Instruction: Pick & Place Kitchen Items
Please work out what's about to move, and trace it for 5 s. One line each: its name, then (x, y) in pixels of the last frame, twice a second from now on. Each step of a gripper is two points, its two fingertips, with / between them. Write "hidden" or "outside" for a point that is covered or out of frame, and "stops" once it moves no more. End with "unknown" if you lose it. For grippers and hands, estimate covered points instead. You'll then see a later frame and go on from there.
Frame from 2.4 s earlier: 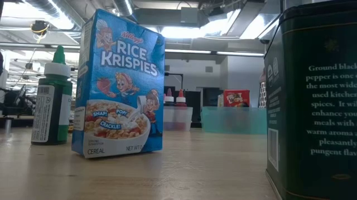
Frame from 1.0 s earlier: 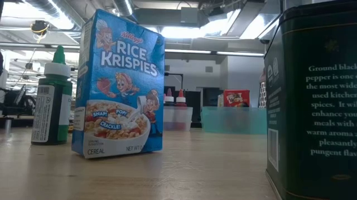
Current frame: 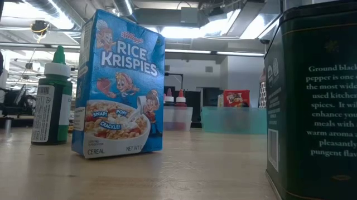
small clear jar of red sprinkles: hidden hidden (205, 34) (192, 44) (183, 65) (180, 78) (174, 81) (167, 83) (164, 86) (171, 86) (177, 87)
robot's right gripper: outside outside outside/(212, 6) (188, 32)/(189, 36) (182, 51)/(185, 54) (177, 67)/(180, 70) (172, 72)/(175, 75) (159, 67)/(163, 70) (157, 70)/(161, 72) (169, 71)/(173, 72) (175, 81)/(180, 81)

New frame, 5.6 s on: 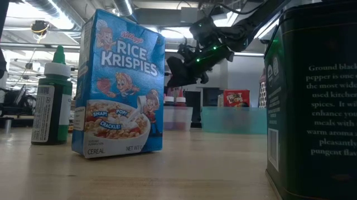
small clear jar of red sprinkles: (175, 96) (174, 101) (175, 105) (176, 108) (177, 112) (177, 112) (177, 113) (177, 113) (177, 113) (178, 116) (178, 116)
robot's right gripper: (169, 83)/(173, 84) (173, 86)/(177, 87) (173, 90)/(177, 91) (173, 96)/(177, 97) (174, 98)/(178, 99) (174, 99)/(179, 100) (174, 98)/(179, 100) (174, 98)/(179, 99) (173, 98)/(178, 99) (175, 101)/(180, 102) (175, 101)/(180, 102)

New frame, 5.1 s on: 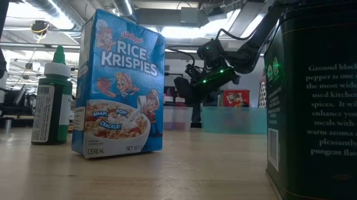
robot's right gripper: (175, 101)/(180, 102) (174, 100)/(179, 101) (173, 100)/(179, 101) (171, 96)/(178, 98) (170, 87)/(177, 89) (177, 38)/(181, 45) outside outside outside outside outside

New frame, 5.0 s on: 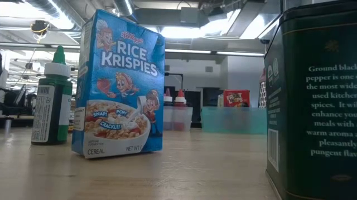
robot's left gripper: outside outside outside outside outside outside (127, 8)/outside (113, 56)/(105, 53) (107, 77)/(99, 75) (110, 84)/(104, 83) (110, 82)/(103, 81)

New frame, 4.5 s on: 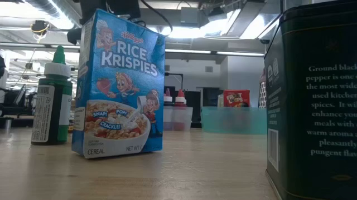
robot's left gripper: (110, 84)/(104, 83) (110, 82)/(103, 81) (110, 81)/(103, 81) (109, 81)/(101, 79) (113, 76)/(105, 74) (113, 77)/(105, 74) (115, 81)/(107, 78) stops

